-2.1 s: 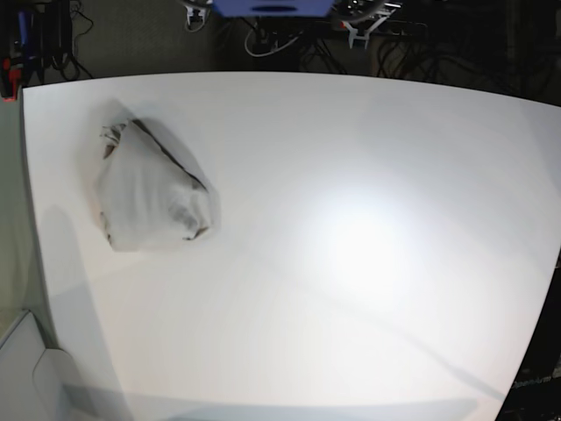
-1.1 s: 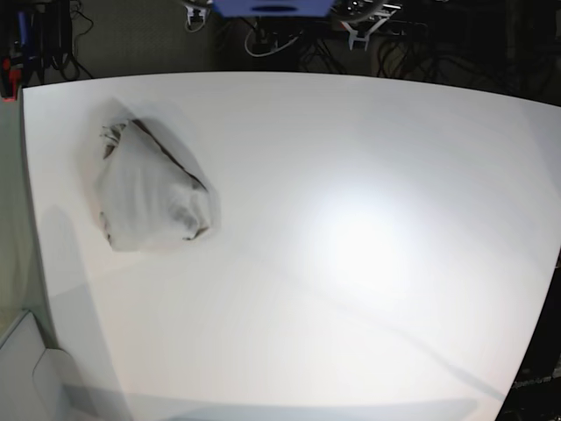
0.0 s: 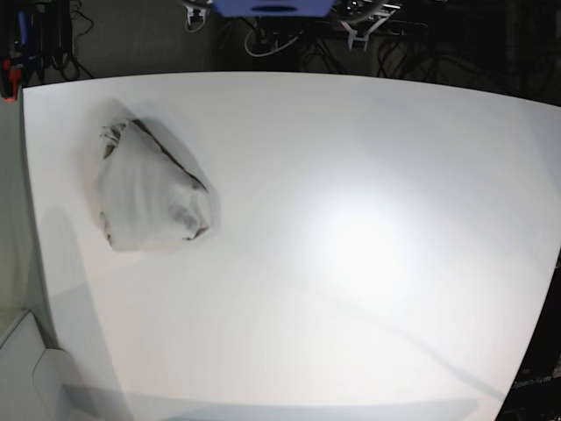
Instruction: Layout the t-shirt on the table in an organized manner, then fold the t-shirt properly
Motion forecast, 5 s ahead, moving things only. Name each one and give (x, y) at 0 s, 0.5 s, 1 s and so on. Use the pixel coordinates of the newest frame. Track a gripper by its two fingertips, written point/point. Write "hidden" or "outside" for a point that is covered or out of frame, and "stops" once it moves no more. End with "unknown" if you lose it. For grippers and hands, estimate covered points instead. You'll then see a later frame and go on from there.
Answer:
robot's left gripper: (349, 11)/(349, 11) (351, 11)/(351, 10) (350, 11)/(350, 11) (350, 11)/(350, 11) outside outside (417, 40)/(417, 40) (450, 92)/(450, 92) (470, 140)/(439, 140) (471, 151)/(440, 151) (471, 151)/(440, 151)
robot's right gripper: outside outside outside outside outside outside outside (144, 61)/(134, 63) (136, 154)/(111, 158) (132, 168)/(107, 169) (137, 150)/(112, 152)

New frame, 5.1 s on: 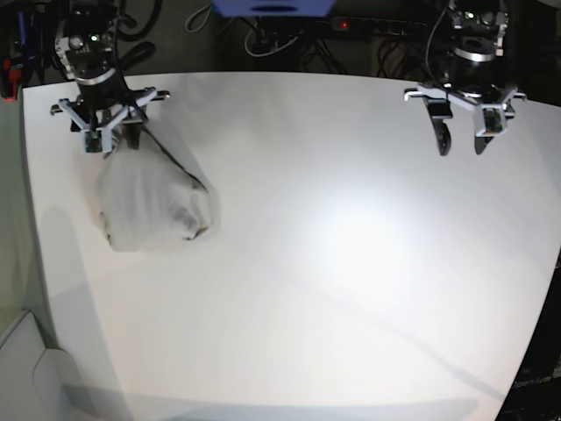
grey t-shirt: (150, 191) (150, 195) (150, 199) (150, 201) (150, 201) (150, 201) (150, 201) (154, 207) (206, 222) (258, 237) (243, 236)
robot's left gripper: (471, 151)/(440, 151) (472, 151)/(440, 151) (472, 150)/(440, 151) (472, 150)/(441, 150) (473, 158)/(442, 158) (474, 168)/(443, 168) (474, 166)/(443, 167) (472, 158)/(441, 158) (484, 151)/(453, 152) (500, 147)/(470, 150) (497, 149)/(466, 152)
robot's right gripper: (137, 147)/(113, 149) (130, 147)/(129, 147) (115, 222)/(113, 222) (91, 317)/(89, 317) (132, 202)/(125, 202) (150, 165)/(123, 169) (129, 164)/(103, 166) (127, 177)/(125, 177) (205, 285)/(202, 286) (251, 292)/(249, 294) (178, 293)/(175, 294)

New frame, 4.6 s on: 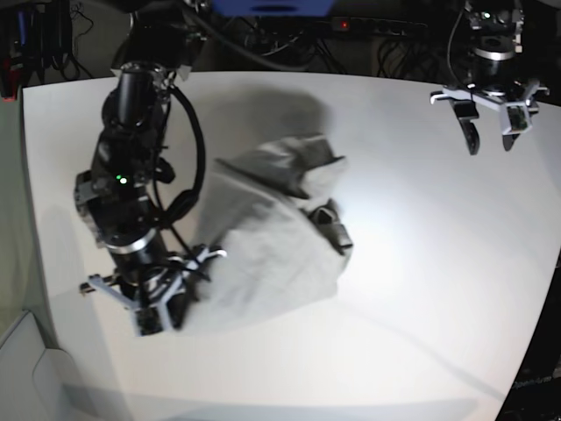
grey t-shirt: (268, 240) (236, 235) (210, 232) (210, 232) (210, 232) (210, 232) (204, 244) (169, 306) (167, 345) (226, 302) (246, 270)
robot's left gripper: (500, 148)/(469, 150) (496, 149)/(466, 151) (496, 147)/(466, 150) (496, 144)/(465, 147) (496, 145)/(465, 148) (496, 149)/(466, 152) (497, 151)/(466, 154) (500, 149)/(470, 152) (520, 151)/(490, 155) (522, 167)/(491, 172) (519, 163)/(489, 168)
robot's right gripper: (185, 317)/(182, 318) (172, 292)/(169, 293) (179, 268)/(136, 283) (265, 202)/(229, 228) (274, 196)/(241, 221) (245, 199)/(219, 216) (229, 221)/(228, 221) outside outside outside (290, 352)/(289, 354)

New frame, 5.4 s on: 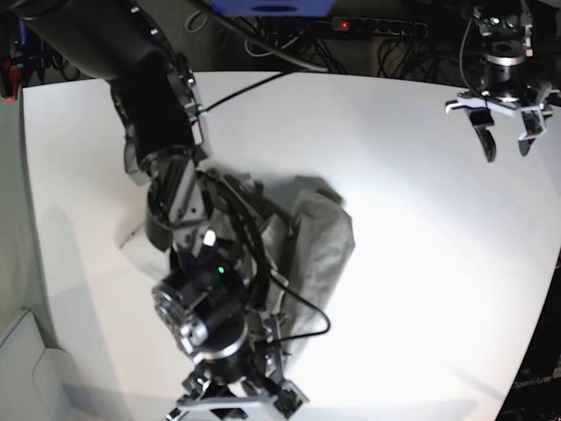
grey t-shirt: (251, 260) (250, 253) (245, 249) stops
robot's left gripper: (517, 153)/(487, 158) (513, 138)/(484, 142) (513, 130)/(483, 135) (430, 174)/(398, 173) (329, 218)/(291, 206) (291, 224)/(254, 215) (285, 226)/(258, 220) (262, 227)/(262, 226) (266, 235)/(265, 235) (284, 232)/(248, 222) (276, 235)/(231, 219)
robot's right gripper: (259, 398)/(245, 411) (260, 379)/(228, 405) (241, 355)/(206, 379) (192, 244)/(158, 262) (169, 226)/(135, 242) (169, 228)/(135, 244) (160, 229)/(127, 246) (160, 234)/(127, 250) stops

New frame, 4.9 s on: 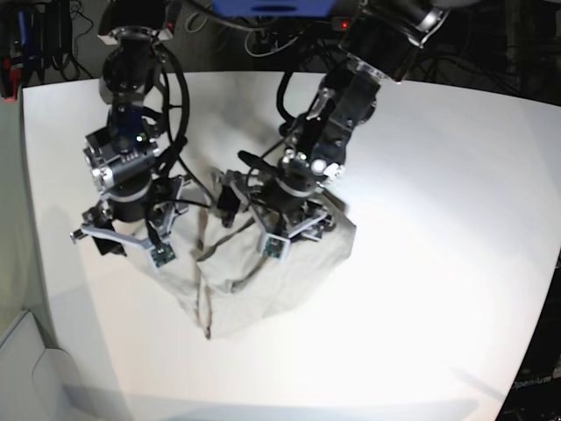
grey t-shirt: (245, 249) (245, 249) (245, 249) (274, 243) (302, 237) (317, 234) (313, 237) (309, 240) (311, 240) (323, 233) (336, 226)
robot's left gripper: (275, 240)/(229, 223) (270, 236)/(238, 225) (263, 229)/(245, 223) (292, 269)/(290, 269) (515, 307)/(515, 307) (541, 298)/(540, 299) (513, 396)/(512, 397) (438, 334)/(437, 334) (444, 190)/(443, 190) (474, 137)/(473, 137) (538, 144)/(507, 136)
robot's right gripper: (162, 234)/(128, 250) (161, 234)/(127, 250) (162, 234)/(128, 250) (161, 234)/(128, 250) (164, 235)/(130, 251) (180, 233)/(146, 250) (178, 232)/(144, 250) (175, 234)/(142, 252) (180, 243)/(146, 260) stops

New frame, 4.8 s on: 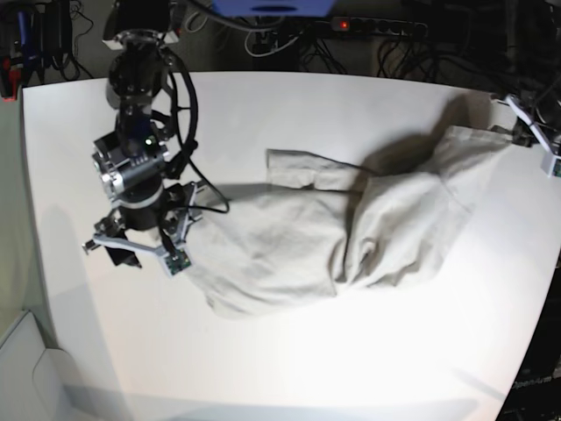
grey t-shirt: (336, 226) (336, 226) (336, 226) (336, 226) (365, 225) (442, 225) (442, 225) (442, 225) (441, 226) (432, 230) (413, 238)
robot's left gripper: (515, 140)/(512, 139) (541, 170)/(500, 163) (484, 284)/(444, 286) (437, 261)/(401, 263) (476, 242)/(474, 243) (517, 225)/(515, 226) (514, 214)/(512, 215) (511, 209)/(509, 210) (508, 203)/(506, 204) (473, 207)/(471, 208) (446, 211)/(443, 211)
robot's right gripper: (177, 244)/(143, 262) (178, 244)/(144, 262) (179, 243)/(145, 261) (177, 242)/(144, 259) (175, 242)/(141, 260) (199, 233)/(168, 254) (289, 243)/(266, 270) (324, 281)/(299, 298) (339, 267)/(313, 280) (368, 253)/(343, 266) (359, 268)/(332, 278)

